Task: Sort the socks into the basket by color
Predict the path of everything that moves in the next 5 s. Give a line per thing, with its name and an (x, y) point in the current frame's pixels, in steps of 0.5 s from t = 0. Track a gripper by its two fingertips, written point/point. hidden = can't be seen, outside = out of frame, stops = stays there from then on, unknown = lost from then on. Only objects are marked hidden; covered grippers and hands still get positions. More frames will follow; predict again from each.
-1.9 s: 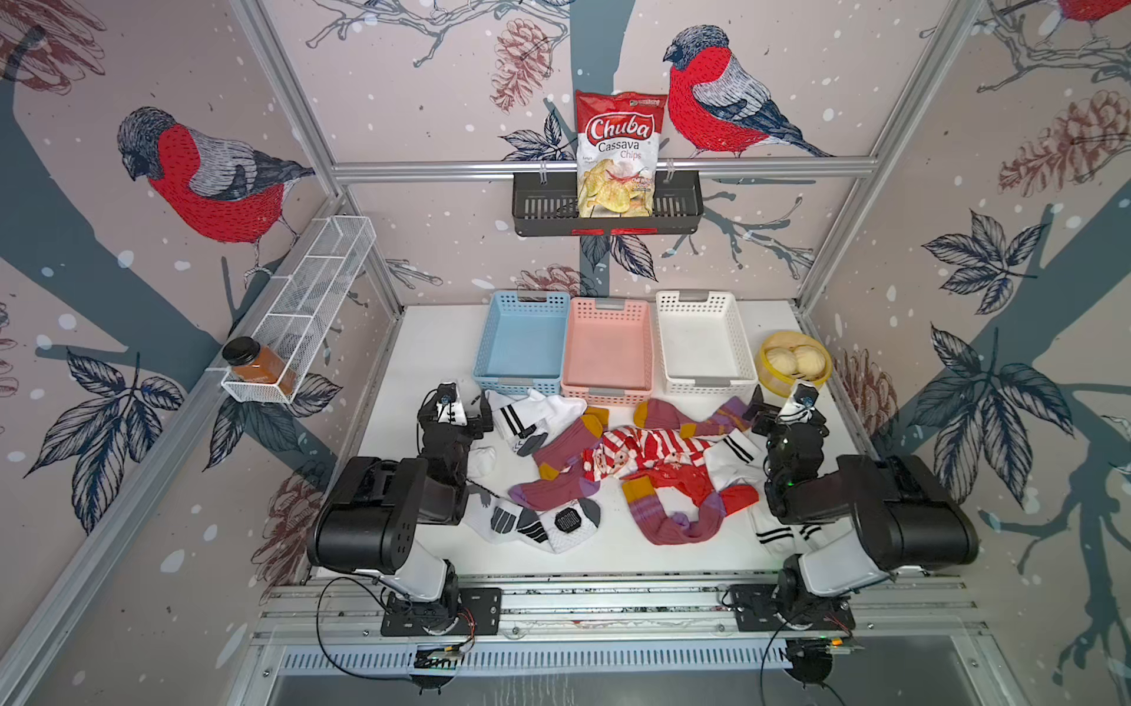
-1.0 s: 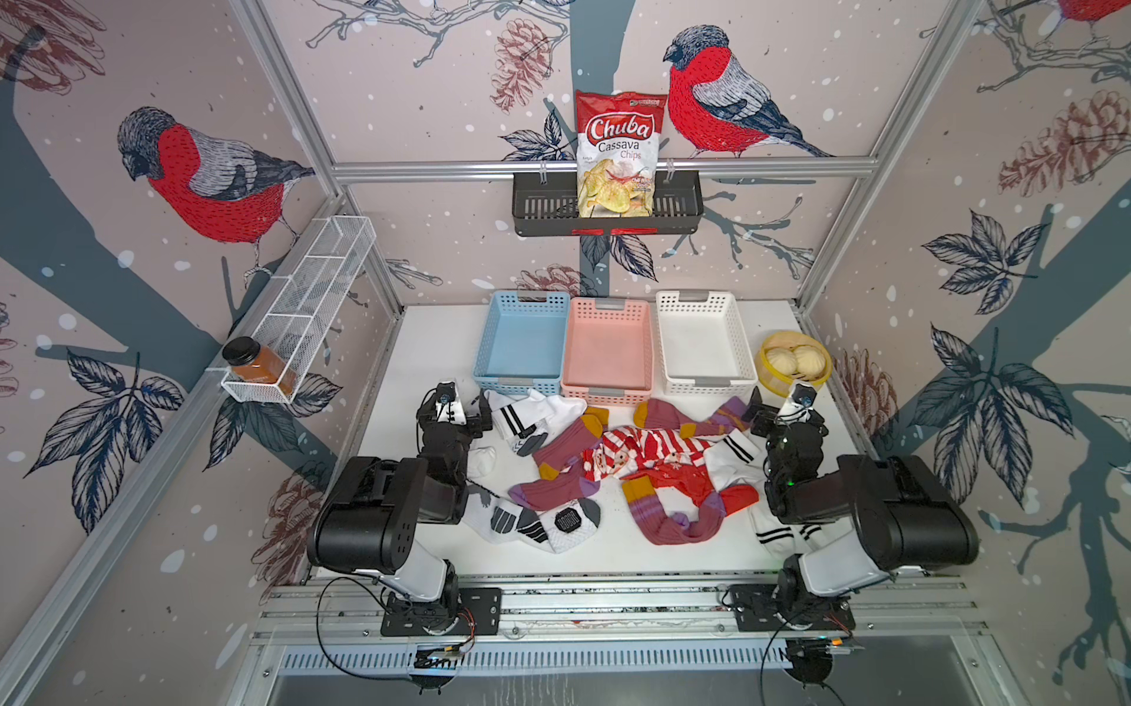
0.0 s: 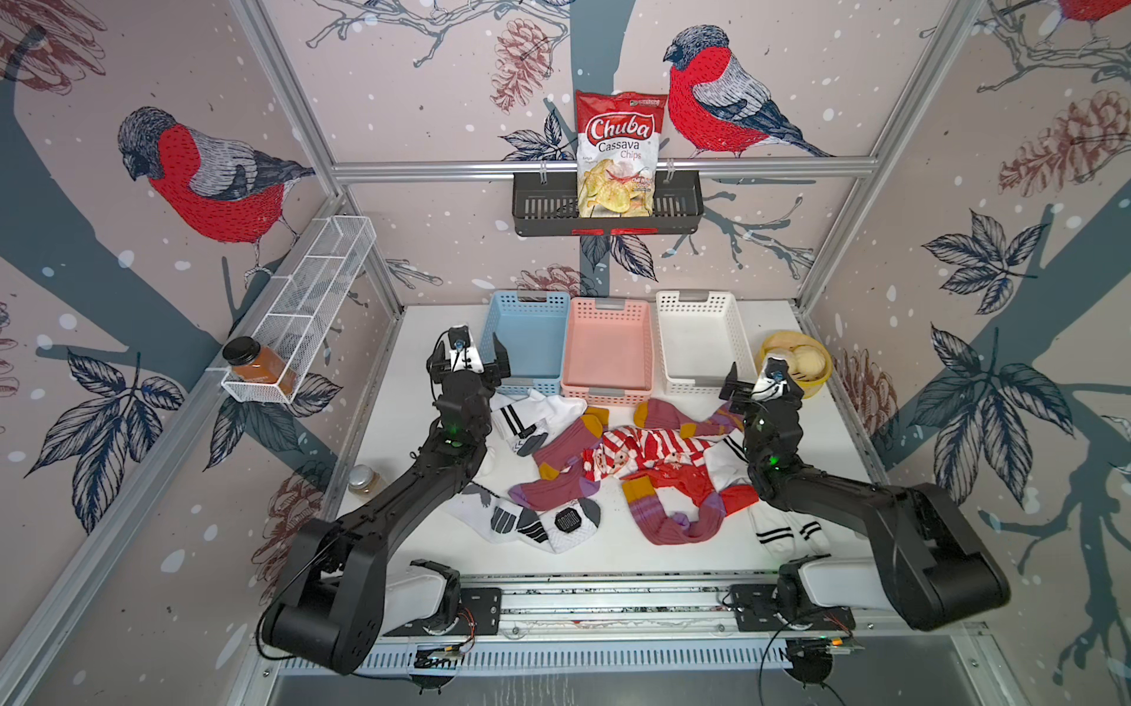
red and white striped sock: (619, 452) (619, 452) (619, 452) (619, 452) (619, 451) (617, 447) (611, 429) (603, 392) (601, 353) (608, 358) (618, 367)
robot's left gripper: (444, 343)/(493, 336) (472, 369)/(520, 363) (491, 399)/(536, 398) (503, 406)/(549, 408) (499, 405)/(546, 409) (499, 407)/(546, 411) (497, 410)/(543, 412) (499, 414)/(545, 416) (497, 419)/(543, 421) (496, 420)/(542, 422) (505, 422)/(549, 426)
robot's right gripper: (735, 364)/(783, 373) (715, 354)/(759, 360) (661, 399)/(697, 396) (622, 425)/(656, 419) (610, 444)/(637, 439) (619, 439)/(623, 439) (615, 409)/(618, 408) (611, 375)/(613, 374) (608, 340)/(610, 339) (611, 346)/(614, 346) (608, 348)/(627, 347)

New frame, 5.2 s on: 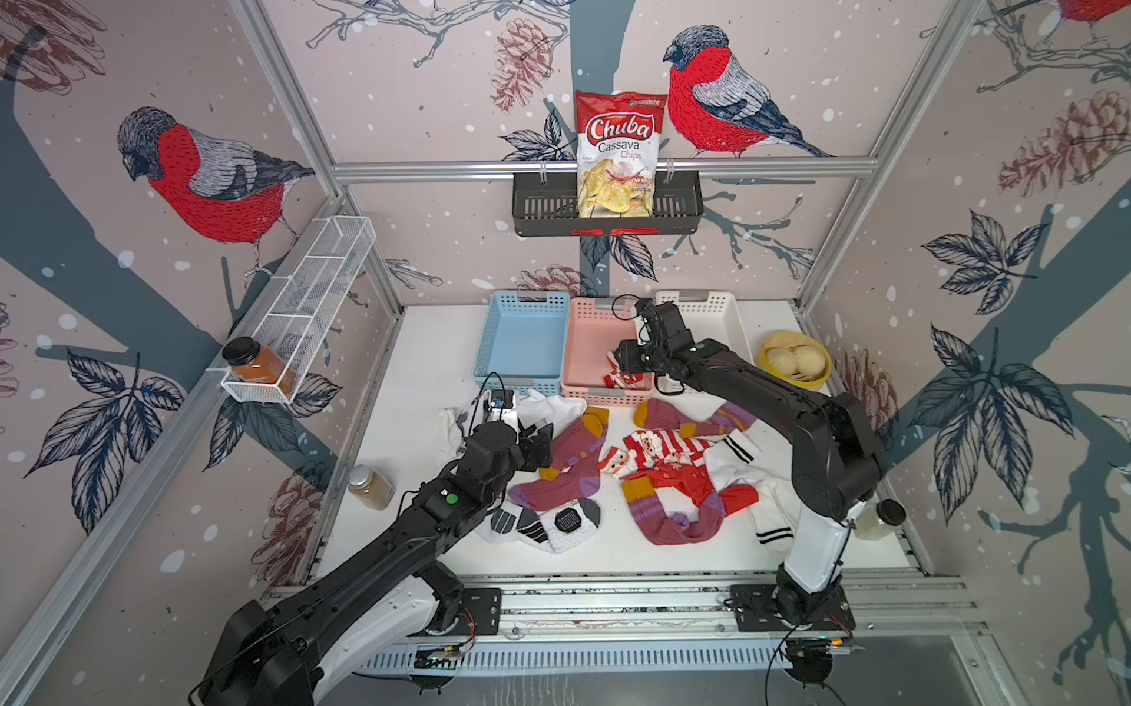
red snowflake sock: (659, 473) (659, 473) (659, 473) (659, 473) (659, 473) (659, 473) (659, 473) (659, 472) (654, 462) (630, 422) (611, 387)
robot's left gripper: (507, 423)/(551, 427) (515, 428)/(557, 434) (532, 436)/(570, 443) (572, 441)/(606, 454) (598, 447)/(627, 459) (607, 452)/(631, 464) (615, 459)/(628, 466) (624, 456)/(627, 458) (627, 437)/(629, 438) (623, 404)/(625, 405) (606, 357)/(607, 358)
robot's right gripper: (614, 354)/(634, 353) (631, 381)/(652, 380) (649, 400)/(671, 401) (670, 401)/(693, 403) (675, 411)/(698, 414) (676, 410)/(699, 414) (679, 411)/(702, 415) (681, 415)/(705, 419) stops

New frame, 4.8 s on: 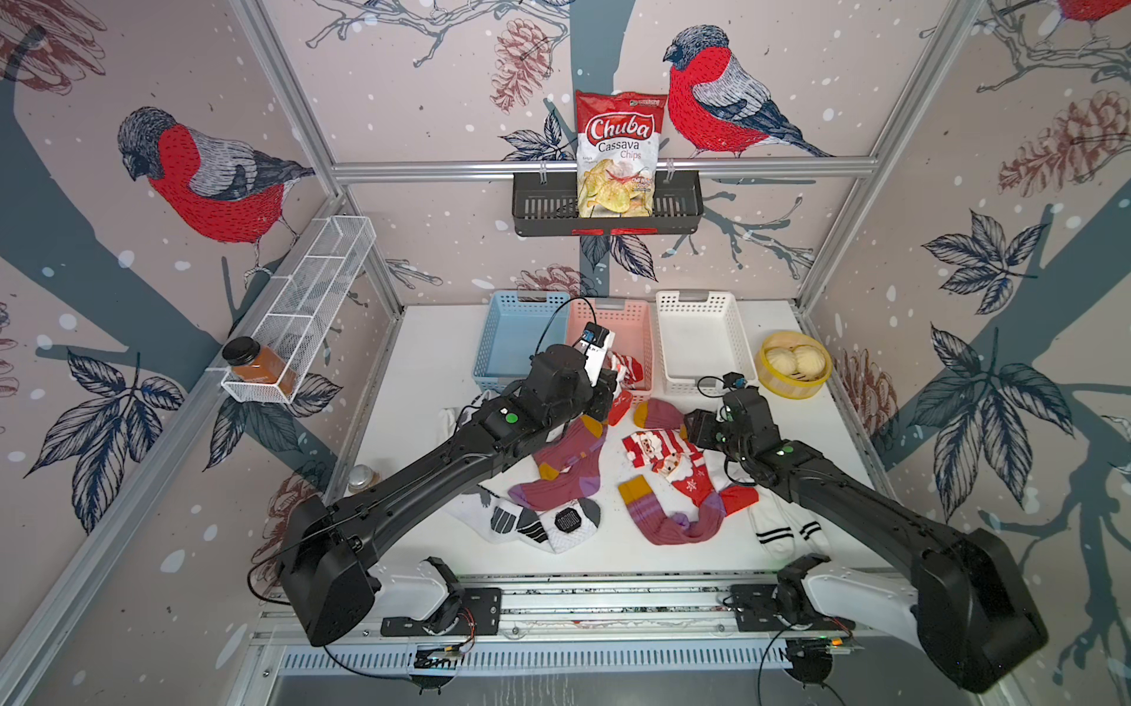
red snowflake sock: (615, 399) (604, 369) (599, 360) (592, 357) stops
robot's left gripper: (613, 373)/(615, 374) (592, 343)/(594, 343) (587, 325)/(589, 326) (586, 315)/(587, 316) (585, 321)/(587, 322) (581, 307)/(598, 314) (573, 290)/(595, 299) (563, 303)/(583, 310) (569, 318)/(578, 321) (578, 315)/(580, 315) (597, 317)/(599, 318)

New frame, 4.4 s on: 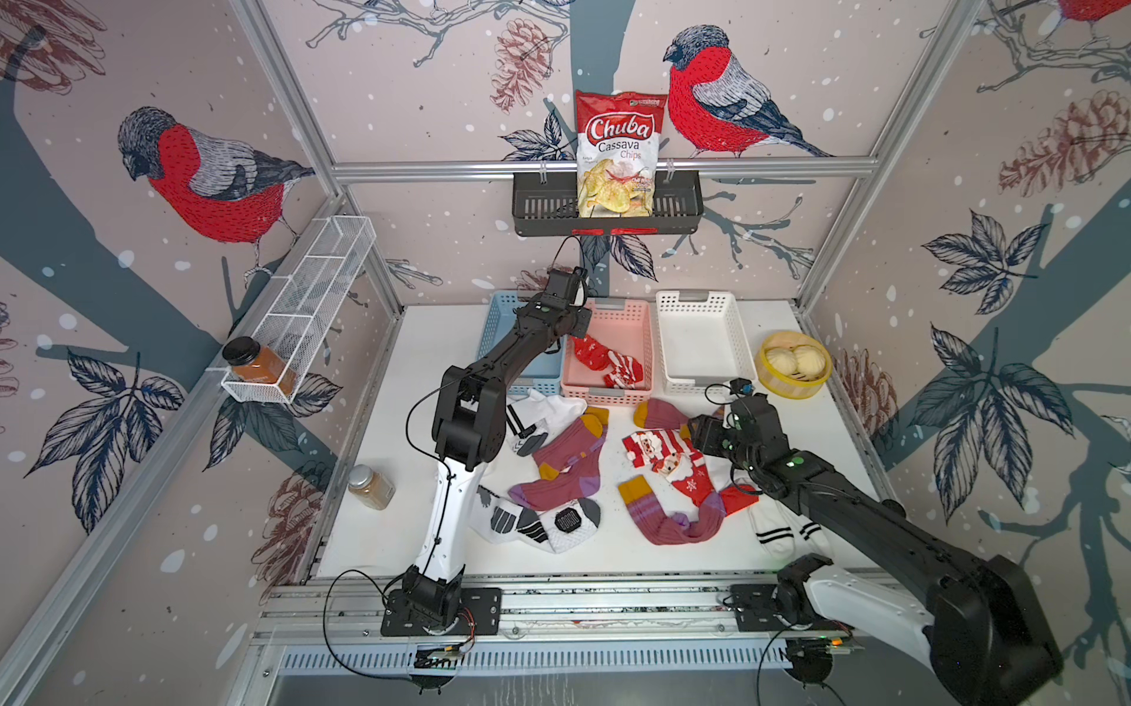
red striped Santa sock: (664, 450) (664, 450) (664, 450) (664, 450) (664, 450) (664, 450) (663, 450) (656, 434) (643, 400) (627, 347) (624, 321)
robot's left gripper: (577, 316)/(578, 316) (593, 317)/(594, 317) (600, 325)/(601, 325) (587, 314)/(601, 319) (562, 340)/(580, 343) (543, 391)/(563, 393) (545, 396)/(567, 397) stops
robot's right gripper: (689, 422)/(715, 427) (688, 424)/(714, 429) (687, 424)/(713, 429) (678, 430)/(703, 433) (663, 434)/(689, 435) (656, 442)/(680, 442) (657, 443)/(666, 443) (658, 426)/(660, 426) (656, 393)/(658, 393) (639, 324)/(642, 324) (631, 307)/(635, 307)

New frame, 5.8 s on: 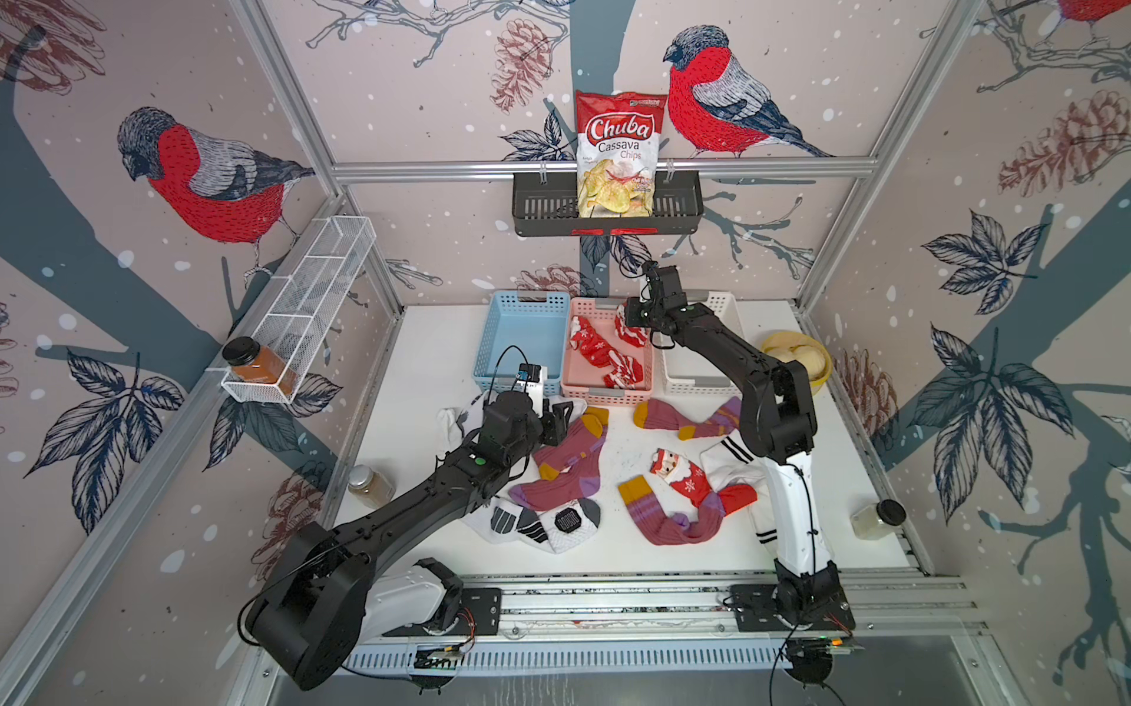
red Santa sock: (700, 484) (700, 484) (700, 484) (700, 484) (700, 484) (700, 484) (700, 484) (700, 484) (700, 484) (697, 480) (680, 459)
robot's left gripper: (549, 401)/(572, 405) (549, 403)/(573, 406) (554, 404)/(578, 409) (565, 406)/(589, 412) (583, 406)/(608, 415) (614, 431)/(635, 441) (635, 452)/(654, 463) (647, 459)/(664, 470) (650, 465)/(664, 473) (658, 460)/(659, 461) (654, 434)/(655, 435)
robot's right gripper: (623, 309)/(631, 309) (629, 321)/(642, 322) (643, 385)/(658, 385) (675, 417)/(695, 420) (684, 419)/(705, 423) (694, 422)/(715, 428) stops

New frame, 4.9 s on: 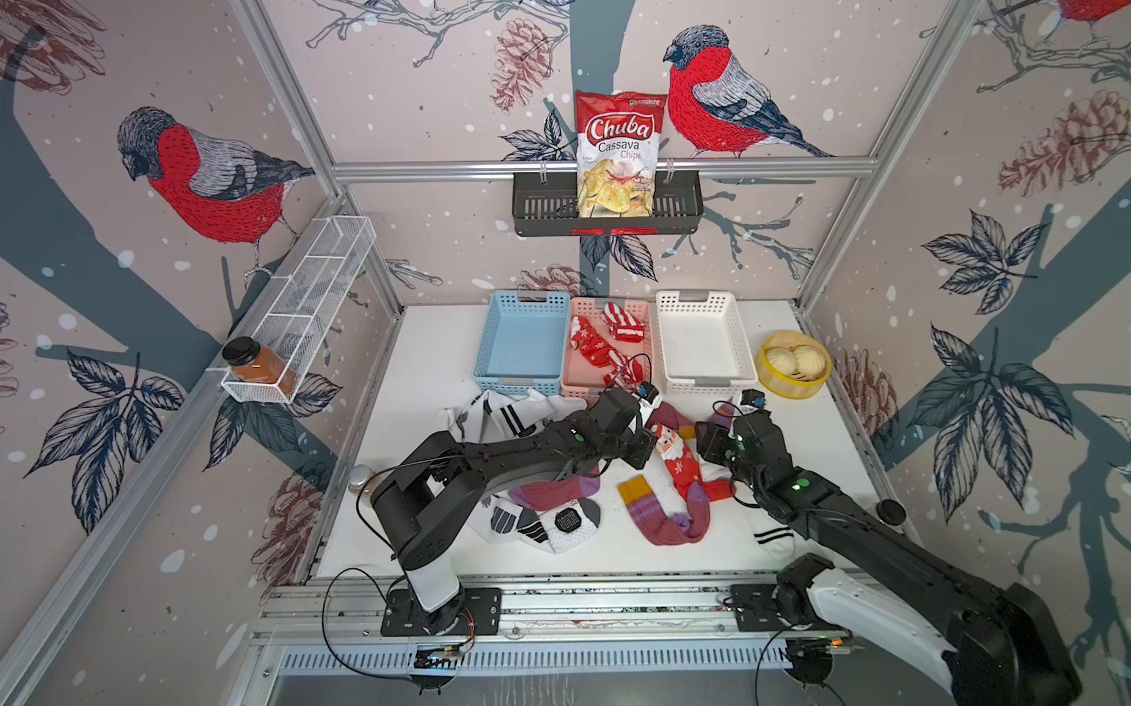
red Santa sock: (686, 468) (657, 427) (628, 385) (616, 369) stops
robot's left gripper: (655, 440)/(657, 440) (639, 397)/(641, 398) (615, 340)/(617, 340) (600, 306)/(602, 306) (604, 313)/(608, 315) (591, 331)/(610, 337) (569, 365)/(590, 370) (551, 398)/(576, 403) (547, 403)/(573, 407) (539, 405)/(567, 409) (535, 405)/(564, 408)
robot's right gripper: (697, 425)/(717, 431) (696, 425)/(716, 431) (693, 427)/(713, 434) (689, 430)/(709, 436) (689, 431)/(709, 437) (688, 432)/(709, 438) (683, 428)/(705, 434) (670, 427)/(696, 431) (666, 416)/(693, 419) (672, 420)/(688, 421) (675, 409)/(677, 409)

